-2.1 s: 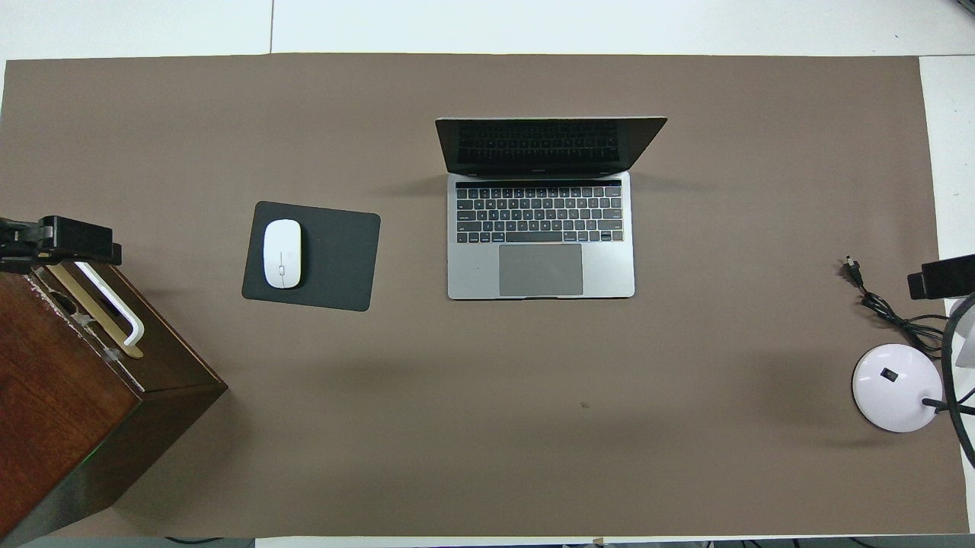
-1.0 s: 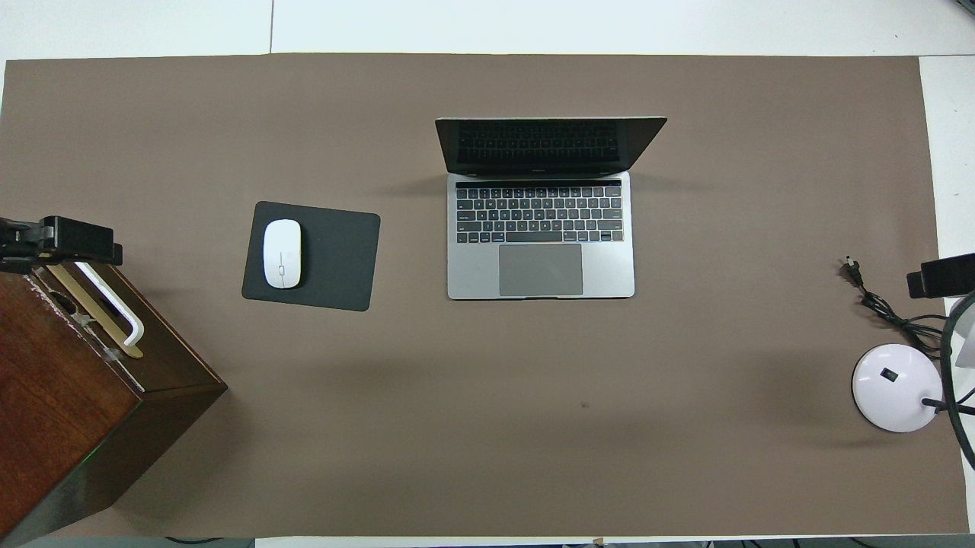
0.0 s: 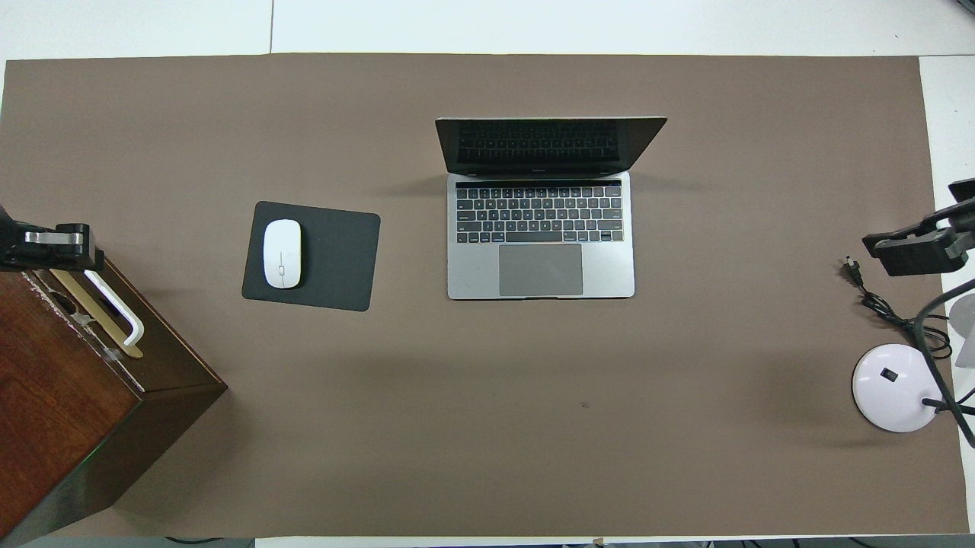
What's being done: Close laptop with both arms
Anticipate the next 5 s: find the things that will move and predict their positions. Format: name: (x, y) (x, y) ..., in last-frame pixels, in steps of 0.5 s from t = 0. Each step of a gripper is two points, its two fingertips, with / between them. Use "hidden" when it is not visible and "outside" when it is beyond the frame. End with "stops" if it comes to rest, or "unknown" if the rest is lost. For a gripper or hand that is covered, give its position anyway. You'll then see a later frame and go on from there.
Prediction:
robot's left gripper: (98, 259)/(74, 261) (93, 248)/(92, 248) (181, 221)/(180, 222) (231, 220)/(231, 220) (288, 229)/(287, 229) (351, 250)/(350, 250) (395, 255)/(394, 255) (418, 259)/(417, 259) (459, 263)/(458, 263) (467, 272)/(467, 271) (471, 277)/(470, 277)
robot's right gripper: (957, 196)/(876, 244) (899, 196)/(832, 252) (859, 193)/(806, 257) (828, 181)/(782, 251) (794, 177)/(763, 250) (717, 171)/(699, 246) (679, 139)/(666, 212) (639, 130)/(630, 200) (620, 117)/(613, 186) (617, 101)/(609, 170) (594, 102)/(583, 169)

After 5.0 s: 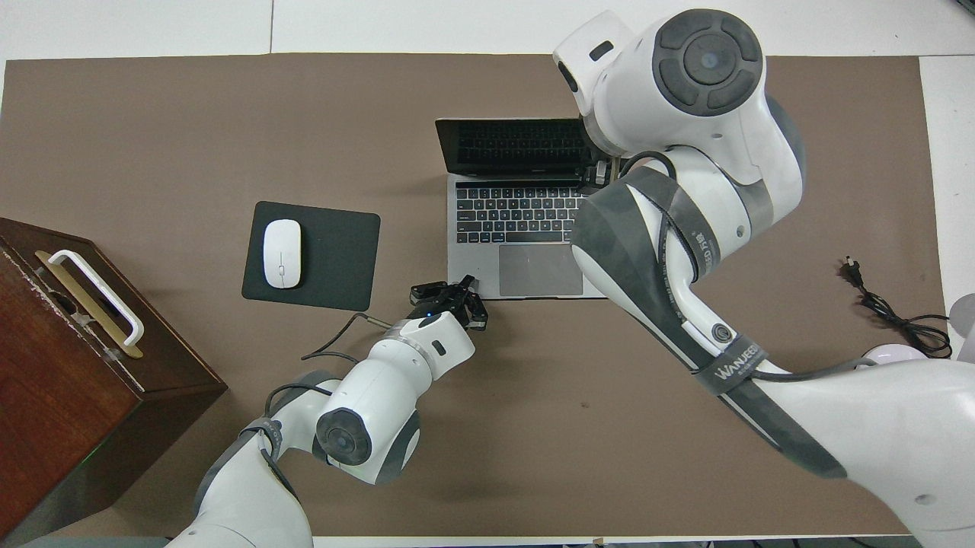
silver laptop: (544, 207) (544, 207) (544, 207) (544, 208) (542, 220) (539, 234) stops
robot's right gripper: (595, 102)/(583, 169) (595, 101)/(583, 166) (584, 107)/(573, 171) (569, 117)/(559, 180) (554, 144)/(541, 204) (545, 170)/(532, 228) (542, 183)/(528, 240) (542, 187)/(526, 242) (544, 192)/(527, 245) (535, 215)/(517, 266) (528, 229)/(510, 280)

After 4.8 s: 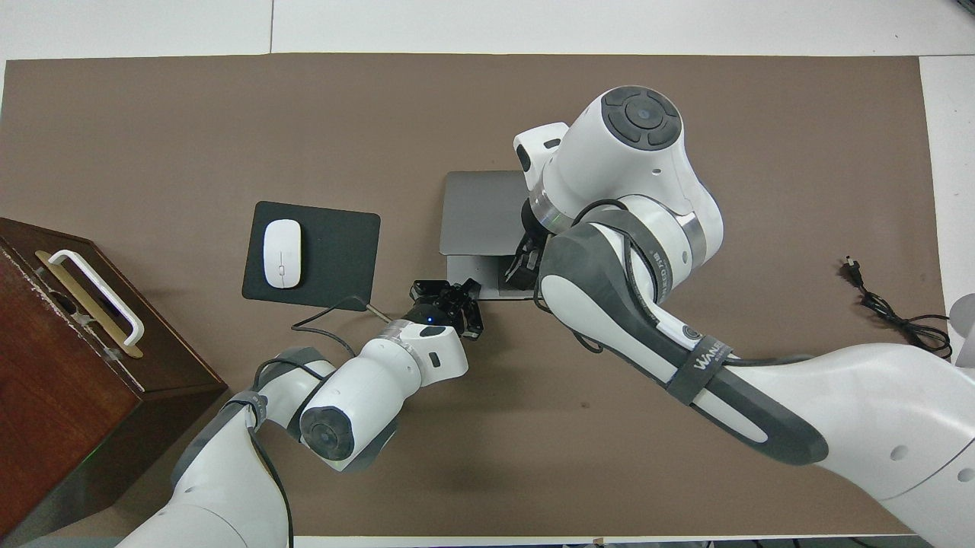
robot's left gripper: (471, 280)/(470, 280) (467, 280)/(467, 280) (465, 280)/(465, 280) (462, 279)/(461, 279) (458, 278)/(458, 278) (456, 278)/(456, 277) (454, 277)/(454, 276) stops
robot's right gripper: (532, 223)/(513, 274) (528, 242)/(510, 293) (526, 254)/(509, 304) (524, 255)/(507, 305) (524, 257)/(506, 307) (527, 264)/(510, 314) stops

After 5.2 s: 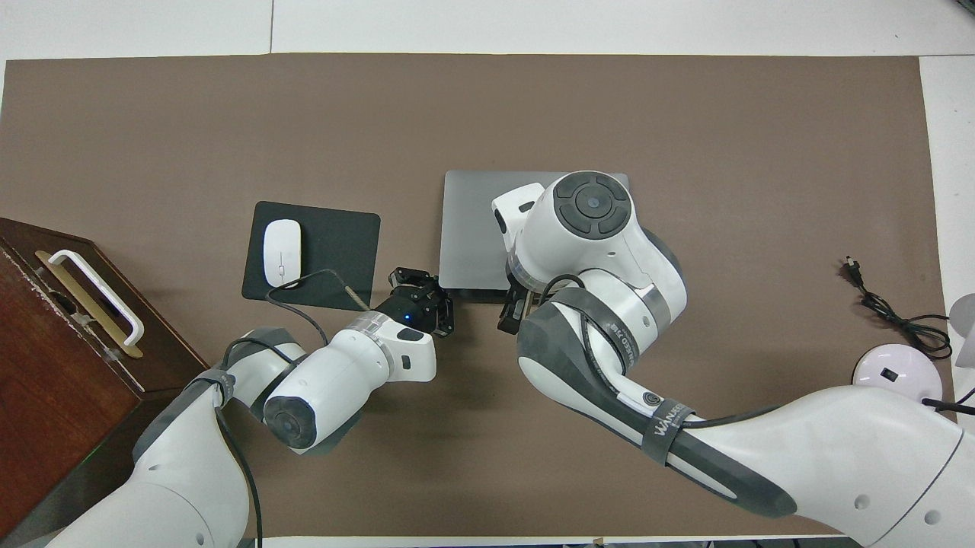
robot's left gripper: (448, 274)/(448, 273) (448, 274)/(448, 274) (445, 273)/(445, 273) (437, 274)/(437, 273) (437, 274)/(437, 273) (437, 274)/(437, 273) (437, 273)/(437, 273) (417, 270)/(417, 269) (379, 273)/(378, 273) (382, 268)/(382, 268) (383, 259)/(382, 259)
robot's right gripper: (525, 262)/(508, 313) (535, 247)/(517, 301) (552, 234)/(529, 292) (595, 218)/(564, 279) (615, 213)/(581, 273) (671, 199)/(626, 262) (770, 224)/(711, 283) (840, 250)/(771, 310) (859, 259)/(788, 319) (880, 277)/(806, 337) (914, 308)/(835, 369)

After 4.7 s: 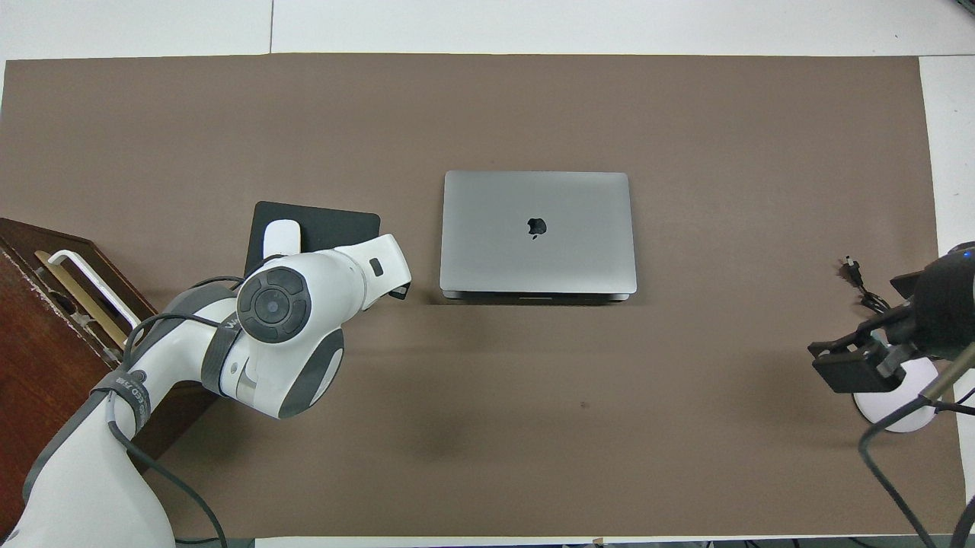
robot's left gripper: (383, 266)/(383, 265) (383, 252)/(382, 252) (375, 239)/(374, 238) (351, 226)/(350, 225) (299, 215)/(299, 215) (260, 220)/(259, 220) (219, 228)/(218, 228) (143, 235)/(142, 235) (85, 242)/(85, 242) (17, 250)/(16, 250) (15, 251)/(12, 251)
robot's right gripper: (899, 290)/(822, 350) (934, 310)/(852, 369) (963, 294)/(882, 346) (932, 241)/(858, 278) (931, 235)/(856, 271) (946, 239)/(865, 271) (956, 243)/(873, 274) (971, 247)/(885, 275) stops

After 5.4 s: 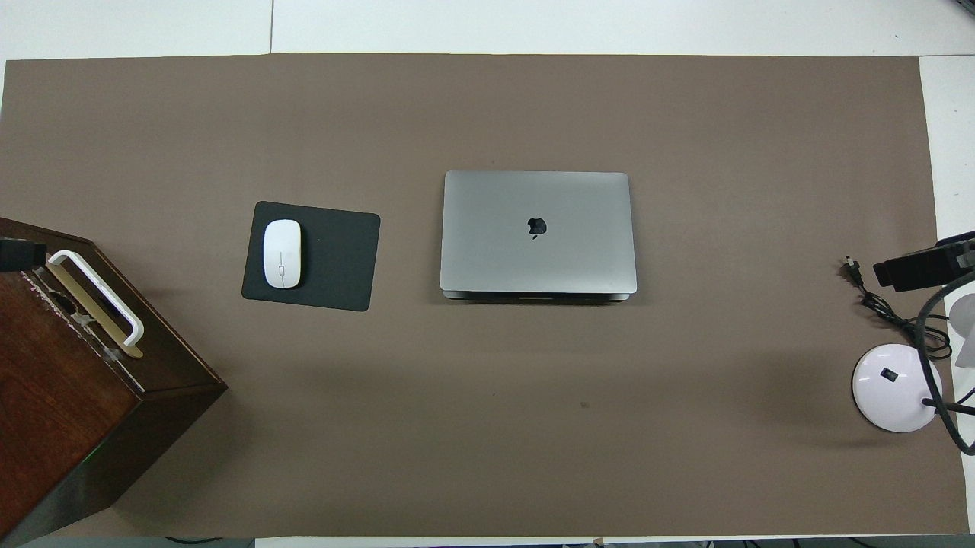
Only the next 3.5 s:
robot's left gripper: (33, 253)/outside (42, 253)/outside (44, 252)/outside (48, 252)/outside (75, 256)/outside (63, 232)/outside (70, 243)/outside (74, 242)/outside

